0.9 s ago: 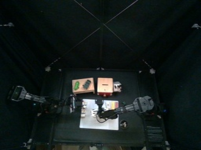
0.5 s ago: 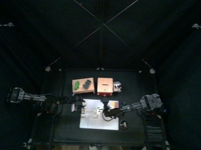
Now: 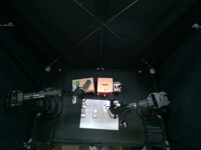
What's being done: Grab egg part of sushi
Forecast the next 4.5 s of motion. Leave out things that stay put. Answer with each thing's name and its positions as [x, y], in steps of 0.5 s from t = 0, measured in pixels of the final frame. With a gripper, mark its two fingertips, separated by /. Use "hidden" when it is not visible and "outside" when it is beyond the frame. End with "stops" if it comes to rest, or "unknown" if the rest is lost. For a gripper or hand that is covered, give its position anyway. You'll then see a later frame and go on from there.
robot's right gripper: [104, 106]/[111, 105] [107, 105]/[114, 104] [107, 105]/[114, 104] [109, 106]/[116, 105] [109, 105]/[116, 104] [110, 104]/[115, 104] stops

